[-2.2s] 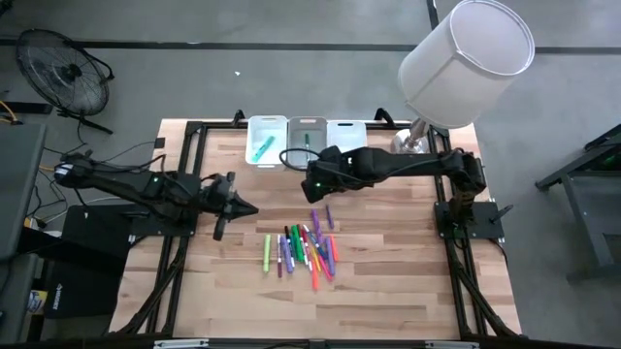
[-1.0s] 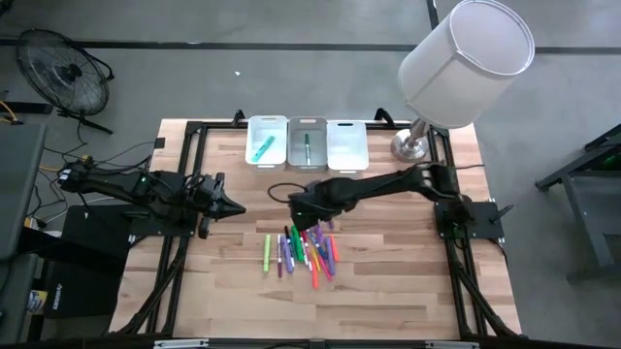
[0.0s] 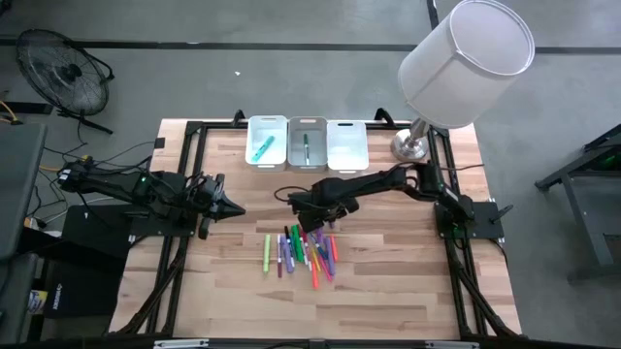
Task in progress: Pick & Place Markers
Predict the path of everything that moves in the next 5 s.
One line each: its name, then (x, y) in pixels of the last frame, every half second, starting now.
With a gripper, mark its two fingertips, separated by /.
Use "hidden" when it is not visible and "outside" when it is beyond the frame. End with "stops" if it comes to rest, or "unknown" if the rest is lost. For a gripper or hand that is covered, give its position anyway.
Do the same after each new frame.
thin dark purple pen: (329, 217) (330, 217) (330, 217) hidden hidden hidden (346, 159) (354, 160) stops
robot's right gripper: (324, 223)/(334, 219) (329, 224)/(332, 223) (329, 219)/(331, 218) (332, 180)/(334, 180) (344, 150)/(346, 150) (345, 160)/(347, 160) (342, 162)/(347, 161) (334, 157)/(343, 156) (322, 169)/(332, 167) (324, 197)/(334, 193) (329, 221)/(339, 217)

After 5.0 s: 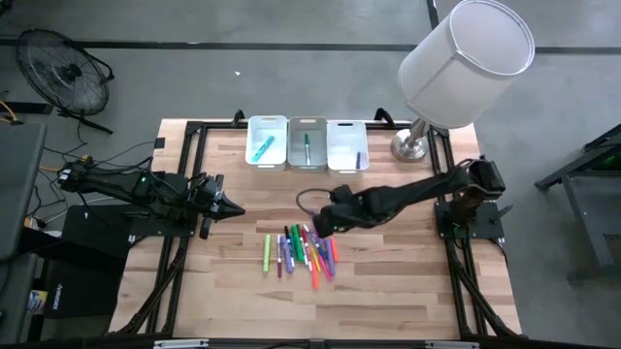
purple highlighter: (317, 226) (317, 226) (317, 226) (317, 226) (317, 226) (317, 226) (317, 226) (318, 226) (318, 227) (317, 219) (316, 198)
robot's right gripper: (329, 221)/(339, 217) (331, 240)/(341, 236) (316, 233)/(326, 229) (303, 220)/(313, 215) (312, 226)/(320, 222) (313, 227)/(320, 222) (315, 232)/(322, 228) (317, 239)/(324, 236) (318, 238)/(321, 236) (314, 224)/(316, 222) (310, 198)/(313, 196)

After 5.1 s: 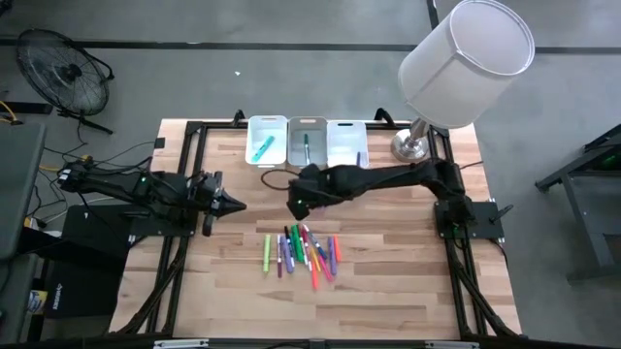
purple highlighter: (315, 195) (299, 164) (279, 164) (271, 167) (266, 171) (260, 177) (260, 177) (260, 172) (261, 166) (261, 161) (260, 152)
robot's left gripper: (246, 207)/(246, 207) (254, 191)/(254, 192) (265, 174)/(267, 183) (264, 169)/(265, 179) (263, 169)/(265, 178) (263, 169)/(265, 178) (264, 173)/(265, 176) (264, 172)/(264, 175) (263, 168)/(263, 171) (265, 155)/(266, 157) (258, 141)/(260, 142)
robot's right gripper: (311, 194)/(313, 192) (299, 169)/(302, 167) (283, 174)/(284, 171) (274, 176)/(275, 173) (266, 180)/(267, 176) (260, 183)/(261, 180) (260, 183)/(261, 179) (260, 183)/(260, 179) (270, 176)/(276, 163) (296, 168)/(304, 156) (300, 168)/(309, 156)

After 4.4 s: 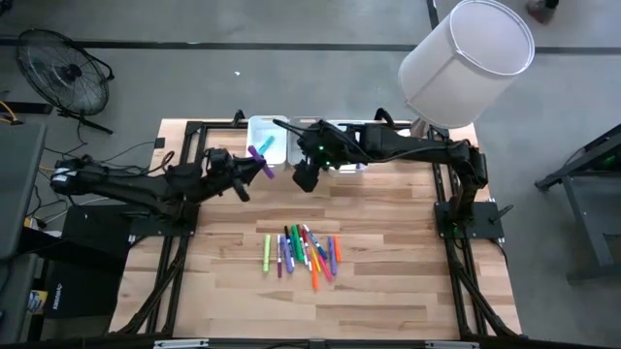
purple highlighter: (261, 162) (260, 153) (259, 144) (268, 144) (277, 147) (282, 149) stops
robot's left gripper: (264, 157)/(266, 159) (258, 143)/(260, 144) (261, 141)/(263, 142) (267, 139)/(270, 140) (270, 137)/(275, 139) (261, 141)/(267, 143) (250, 154)/(257, 158) (252, 189)/(259, 192) (252, 218)/(260, 219) (264, 237)/(271, 238) (264, 242)/(272, 244)
robot's right gripper: (295, 167)/(303, 155) (300, 169)/(309, 157) (301, 167)/(310, 155) (303, 167)/(312, 155) (308, 179)/(317, 167) (312, 192)/(320, 180) (322, 191)/(330, 179) (328, 185)/(334, 171) (345, 166)/(352, 152) (353, 163)/(360, 149) (355, 164)/(362, 149)

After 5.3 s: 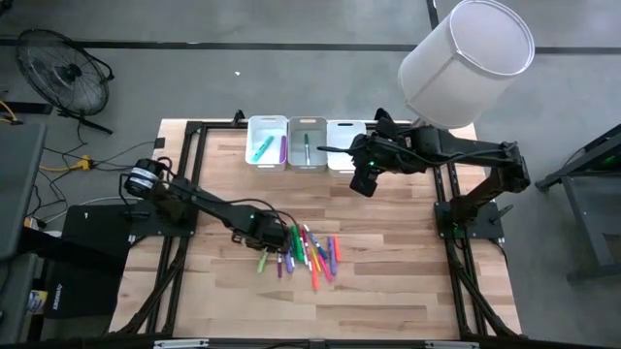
light green highlighter: (265, 255) (265, 255) (263, 256) (261, 256) (261, 256) (262, 249) (264, 219) (261, 171) (259, 144) (262, 146) (272, 146)
robot's left gripper: (265, 247)/(272, 248) (259, 249)/(266, 252) (254, 258)/(261, 260) (256, 258)/(259, 259) (258, 257)/(261, 258) (261, 249)/(264, 250) (268, 216)/(270, 217) (265, 172)/(268, 173) (259, 141)/(262, 141) (266, 143)/(268, 143) (264, 143)/(272, 144)
robot's right gripper: (355, 164)/(362, 149) (356, 164)/(362, 149) (356, 164)/(362, 149) (356, 162)/(363, 147) (356, 162)/(363, 147) (358, 163)/(365, 148) (358, 174)/(365, 159) (355, 192)/(362, 179) (350, 192)/(359, 180) stops

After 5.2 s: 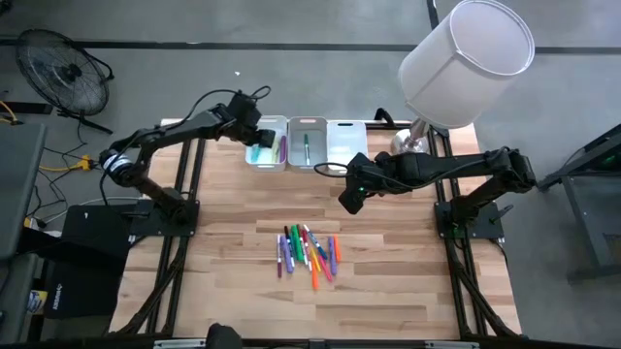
robot's left gripper: (265, 141)/(273, 142) (267, 145)/(267, 145) (265, 180)/(265, 180) (262, 210)/(262, 210) (242, 215)/(242, 215) (235, 214)/(235, 214) stops
robot's right gripper: (348, 188)/(358, 177) (349, 188)/(358, 178) (355, 211)/(364, 202) (346, 228)/(357, 223) (333, 246)/(346, 242) (337, 249)/(350, 245) (335, 246)/(347, 241) (332, 249)/(345, 245) (333, 250)/(342, 246) stops

